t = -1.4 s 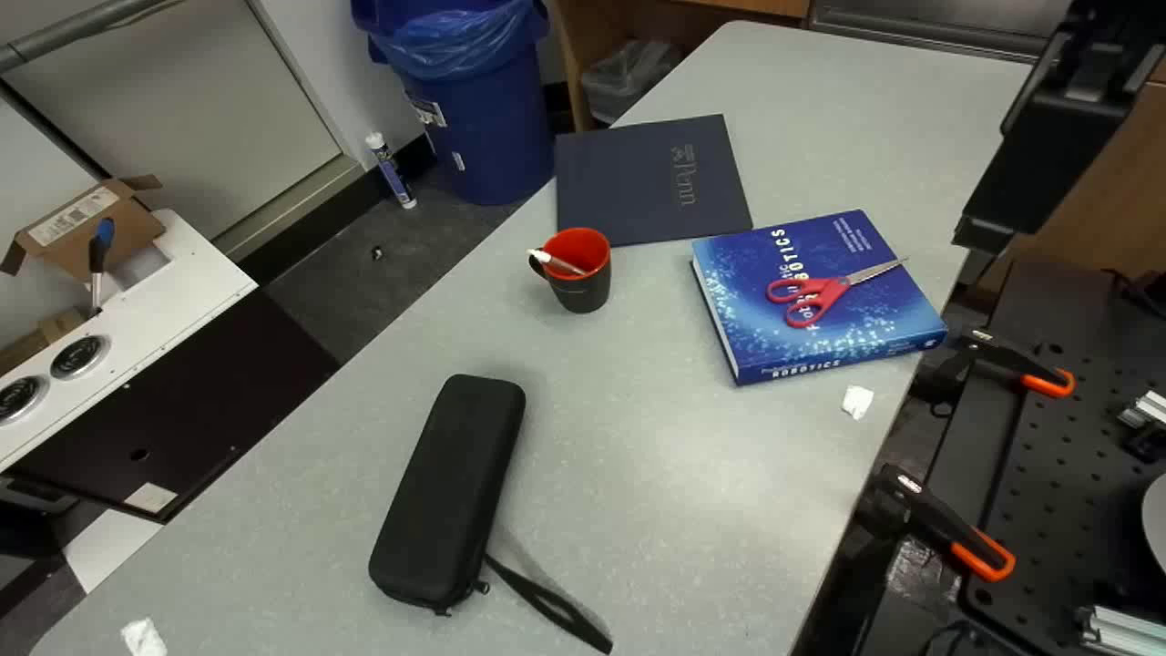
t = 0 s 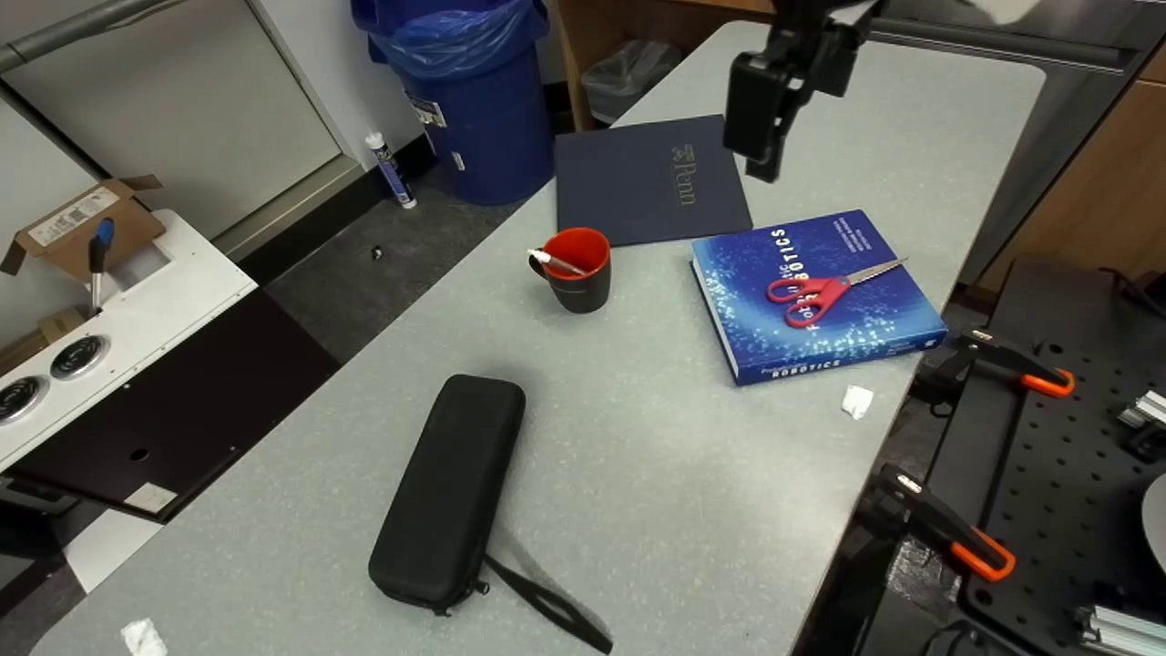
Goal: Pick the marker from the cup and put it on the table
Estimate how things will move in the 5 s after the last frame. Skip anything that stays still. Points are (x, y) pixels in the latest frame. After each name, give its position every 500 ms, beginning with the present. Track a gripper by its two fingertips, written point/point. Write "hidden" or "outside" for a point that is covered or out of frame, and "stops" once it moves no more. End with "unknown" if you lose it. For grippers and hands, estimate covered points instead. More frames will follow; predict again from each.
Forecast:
gripper: (824, 87)/(760, 167) (780, 93)/(714, 165) (692, 133)/(635, 199) (600, 167)/(553, 224) (600, 173)/(554, 230) (578, 210)/(535, 264) (559, 218)/(517, 270) (543, 236)/(522, 262) (531, 241)/(529, 243) (526, 207)/(525, 208) (533, 213)/(532, 214)

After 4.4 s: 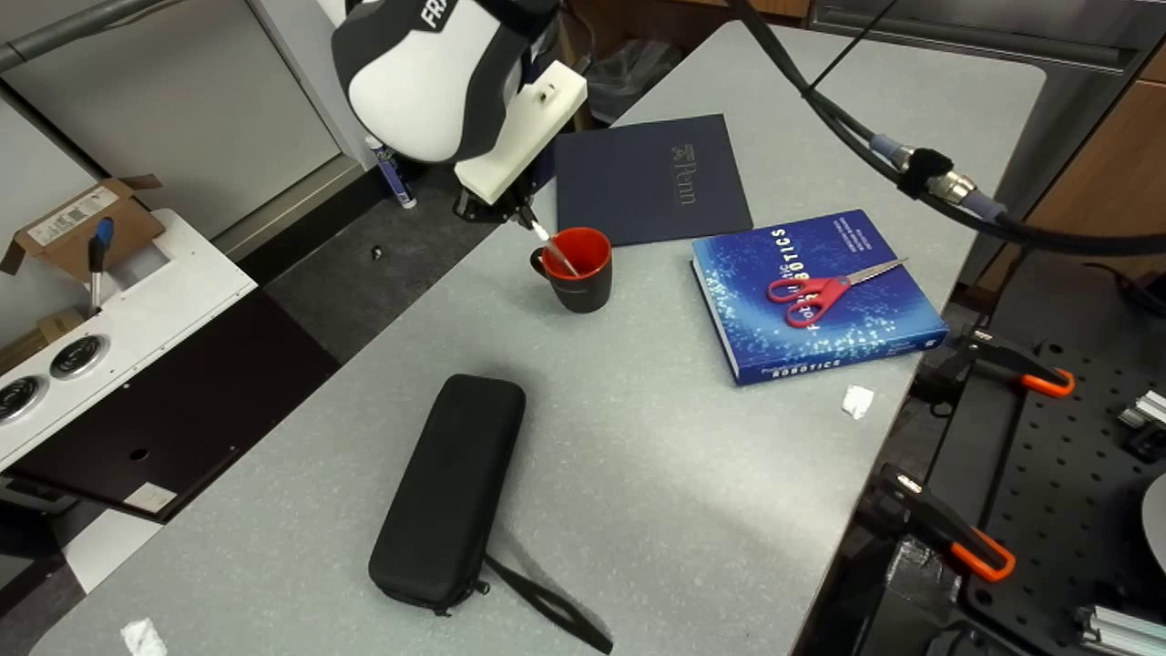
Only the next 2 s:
white marker: (557, 253) (561, 240) (608, 313) (632, 357) (622, 359)
gripper: (530, 220)/(530, 220) (525, 199)/(525, 200) (573, 285)/(572, 286) (580, 330)/(580, 331) (560, 302)/(538, 331)

